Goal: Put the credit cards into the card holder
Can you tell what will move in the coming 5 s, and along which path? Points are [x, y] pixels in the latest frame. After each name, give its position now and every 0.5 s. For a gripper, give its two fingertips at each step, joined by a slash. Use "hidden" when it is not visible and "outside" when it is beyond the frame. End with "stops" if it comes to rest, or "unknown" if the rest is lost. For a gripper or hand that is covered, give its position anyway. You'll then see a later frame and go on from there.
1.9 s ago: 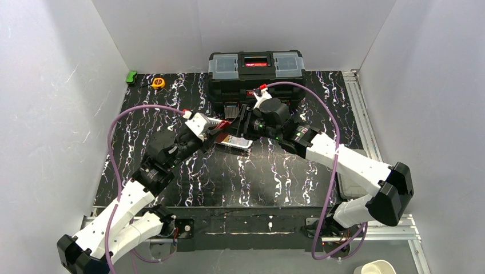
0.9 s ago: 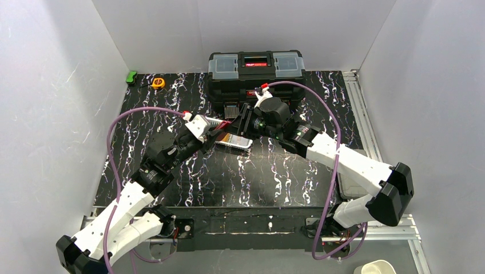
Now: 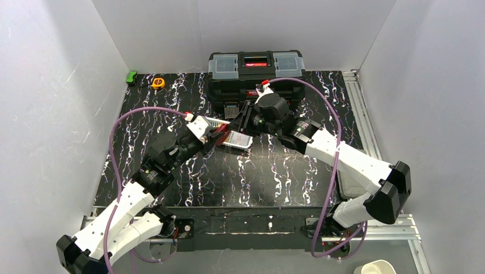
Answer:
red card holder: [222, 132] [221, 132] [221, 128] [222, 132] [223, 136] [227, 149] [232, 165] [235, 170] [235, 170] [236, 171] [237, 175]
left gripper: [222, 131]/[224, 134] [221, 130]/[223, 133] [221, 127]/[223, 130] [222, 130]/[223, 133] [223, 133]/[224, 136] [226, 146]/[227, 149] [231, 160]/[231, 165] [234, 164]/[233, 169] stops
right gripper: [227, 125]/[230, 129] [227, 125]/[230, 129] [228, 125]/[231, 129] [231, 131]/[234, 136] [234, 137]/[237, 144] [241, 147]/[249, 155] [248, 158]/[263, 167] [244, 173]/[263, 182] [240, 173]/[253, 182] [245, 172]/[253, 178] [249, 175]/[254, 179]

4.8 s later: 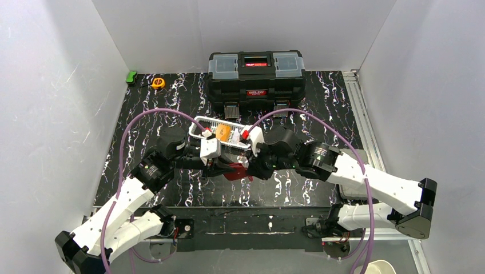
red card holder: [236, 171] [239, 183] [240, 193] [234, 190] [235, 186] [233, 183] [240, 192] [247, 191] [244, 191] [241, 188] [239, 187]
left gripper: [235, 166]/[235, 170] [237, 154]/[236, 172] [230, 151]/[233, 172] [224, 159]/[228, 179] [220, 164]/[223, 179] [209, 158]/[213, 169] [215, 166]/[216, 176] [226, 175]/[225, 185] [229, 175]/[225, 182] [229, 175]/[225, 182] [216, 168]/[209, 177]
right gripper: [248, 172]/[253, 176] [253, 182]/[257, 186] [252, 186]/[255, 188] [247, 182]/[250, 183] [241, 181]/[244, 182] [244, 185]/[248, 187] [260, 200]/[265, 202] [268, 197]/[272, 198] [265, 199]/[270, 200] [263, 185]/[270, 183] [252, 173]/[260, 171]

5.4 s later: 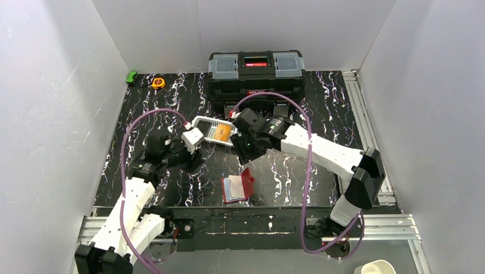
left gripper: [202, 159]/[192, 171] [196, 155]/[186, 167] [195, 155]/[185, 166] [195, 155]/[185, 166] [194, 148]/[185, 158] [193, 145]/[184, 155] [192, 148]/[182, 158] [191, 150]/[181, 160] [192, 152]/[181, 161] [194, 152]/[182, 161] [200, 157]/[187, 165]
right gripper: [241, 164]/[249, 161] [230, 163]/[236, 161] [226, 177]/[232, 176] [228, 185]/[235, 186] [240, 155]/[247, 154] [239, 153]/[246, 151] [228, 181]/[235, 178] [222, 201]/[229, 197] [227, 198]/[233, 193] [236, 189]/[242, 185] [238, 187]/[245, 184]

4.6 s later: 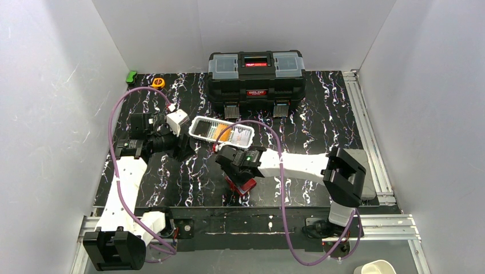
red card holder: [240, 181] [240, 181] [239, 179] [238, 175] hidden hidden hidden hidden [229, 161] [227, 159] [227, 156]
left gripper: [195, 152]/[183, 161] [202, 159]/[189, 167] [206, 162]/[191, 169] [205, 161]/[191, 169] [206, 162]/[191, 169] [206, 163]/[191, 170] [207, 165]/[191, 172] [208, 166]/[191, 173] [209, 167]/[191, 174] [210, 167]/[191, 174] [206, 167]/[184, 173]
right gripper: [238, 186]/[244, 182] [238, 187]/[245, 184] [238, 186]/[245, 184] [237, 184]/[243, 181] [238, 180]/[243, 178] [236, 174]/[241, 173] [233, 167]/[237, 167] [230, 159]/[233, 161] [230, 154]/[233, 156] [233, 150]/[236, 154] [237, 148]/[239, 152]

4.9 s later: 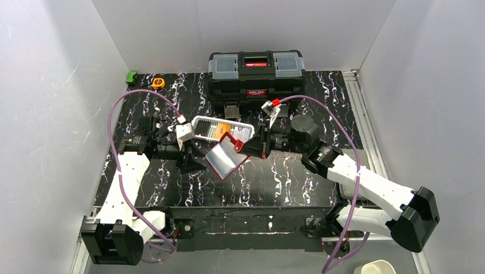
red card holder: [227, 156] [227, 155] [226, 154] [224, 151] [222, 157] [218, 162] [219, 159] [223, 156] [226, 154] [231, 153] [233, 155]
left gripper: [206, 167]/[183, 173] [208, 164]/[184, 171] [208, 161]/[188, 168] [208, 156]/[198, 161] [208, 156]/[205, 159] [212, 155]/[209, 159] [216, 151]/[213, 156] [218, 149]/[215, 154] [220, 148]/[217, 153] [220, 150]/[217, 154] [219, 154]/[216, 159]
right gripper: [237, 148]/[239, 152] [238, 147]/[240, 151] [239, 147]/[240, 151] [240, 147]/[241, 153] [242, 151]/[242, 157] [237, 152]/[236, 159] [231, 150]/[230, 158] [227, 150]/[225, 159] [224, 152]/[222, 160] [237, 153]/[237, 158] [238, 154]/[240, 157]

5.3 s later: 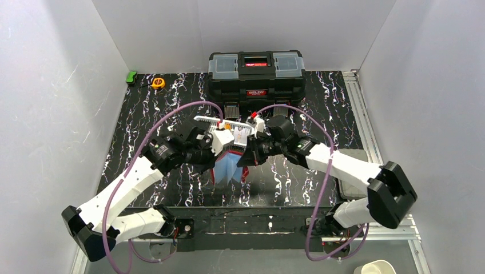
red card holder: [230, 167] [231, 180] [230, 188] stops
left gripper: [215, 162]/[212, 167] [216, 171]/[213, 175] [217, 177]/[212, 180] [217, 177]/[212, 181] [217, 176]/[212, 180] [219, 175]/[211, 181] [222, 173]/[209, 181] [226, 172]/[208, 182] [216, 164]/[200, 175] [202, 153]/[190, 164] [189, 144]/[181, 154]
right gripper: [237, 163]/[239, 167] [239, 176]/[241, 178] [240, 184]/[243, 185] [241, 186]/[251, 189] [245, 178]/[258, 188] [245, 174]/[256, 184] [243, 175]/[250, 182] [240, 176]/[245, 179] [235, 179]/[239, 180] [229, 183]/[233, 184] [224, 186]/[228, 186]

